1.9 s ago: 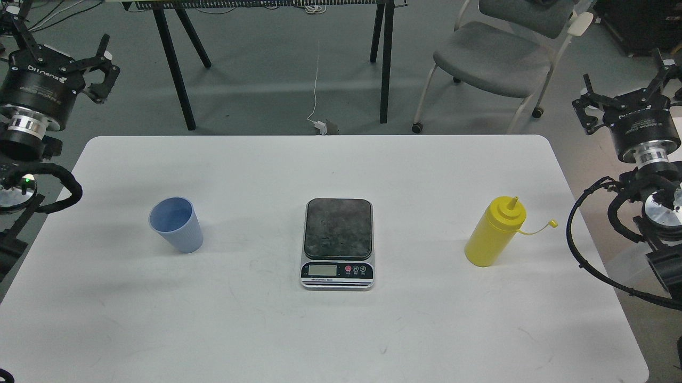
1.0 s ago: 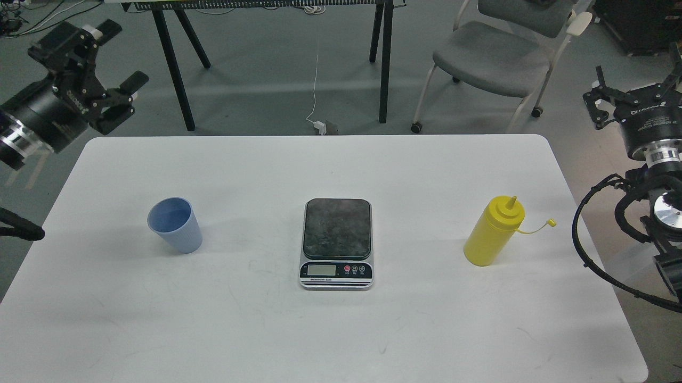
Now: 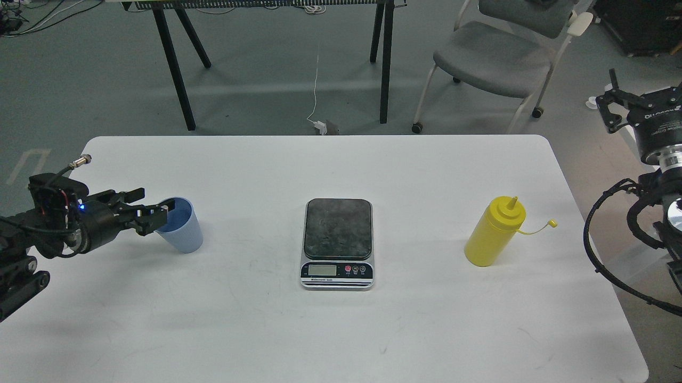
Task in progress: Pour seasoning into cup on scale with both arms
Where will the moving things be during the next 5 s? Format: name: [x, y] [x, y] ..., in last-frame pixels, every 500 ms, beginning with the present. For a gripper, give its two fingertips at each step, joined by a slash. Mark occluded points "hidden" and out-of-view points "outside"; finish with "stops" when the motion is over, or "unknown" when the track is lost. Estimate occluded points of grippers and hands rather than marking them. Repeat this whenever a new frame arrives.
blue plastic cup: [177, 224] [179, 225] [207, 188] [340, 197] [345, 207] stops
yellow squeeze bottle: [494, 232] [494, 232] [494, 232] [494, 232] [494, 232] [494, 232] [494, 232] [494, 232] [494, 232] [501, 220] [507, 209]
robot's left gripper: [172, 204]/[148, 194] [169, 211]/[166, 209] [207, 167]/[206, 167] [335, 175]/[334, 174] [340, 191]/[337, 187] [345, 199]/[328, 182] [346, 75]/[323, 97] outside outside outside/[209, 3] outside/[206, 4]
robot's right gripper: outside/[617, 69] outside/[619, 69] outside/[638, 66] outside/[670, 79] outside/[678, 79] outside/[678, 82] outside/[648, 146] [601, 243]/[545, 253] [541, 239]/[493, 249] [528, 224]/[481, 232] [504, 214]/[481, 218]

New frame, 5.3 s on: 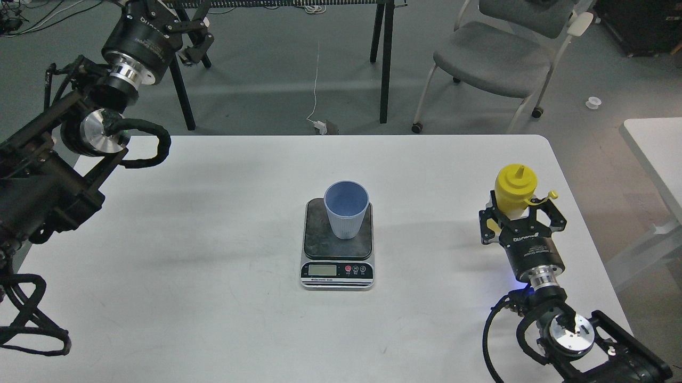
yellow squeeze bottle: [510, 202] [502, 114] [447, 64] [378, 81] [348, 119] [378, 104] [466, 77] [500, 133] [486, 201] [485, 227] [500, 232]
robot's left gripper: outside/[204, 1] outside/[184, 19] [109, 25]/[163, 57] [111, 31]/[165, 64] [102, 32]/[156, 65] [107, 20]/[163, 54] [122, 7]/[177, 44] [124, 18]/[178, 54] stops
robot's right gripper: [517, 186]/[494, 191] [506, 70]/[487, 86] [424, 43]/[425, 57] [355, 82]/[367, 81] [326, 130]/[338, 125] [341, 93]/[352, 93] [462, 53]/[459, 69] [507, 109]/[487, 124] [482, 191]/[461, 201] [495, 230]/[463, 244] [524, 229]/[480, 244]

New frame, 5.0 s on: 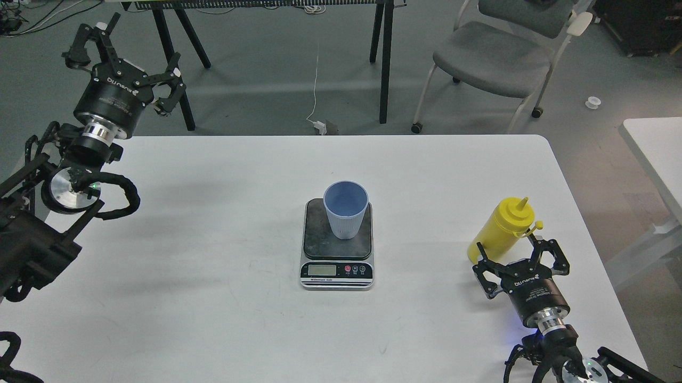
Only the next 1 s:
robot's left gripper: [120, 18]/[175, 54] [121, 18]/[176, 53] [107, 27]/[163, 62]
robot's right gripper: [524, 229]/[481, 244] [554, 264]/[508, 282] outside/[642, 158]

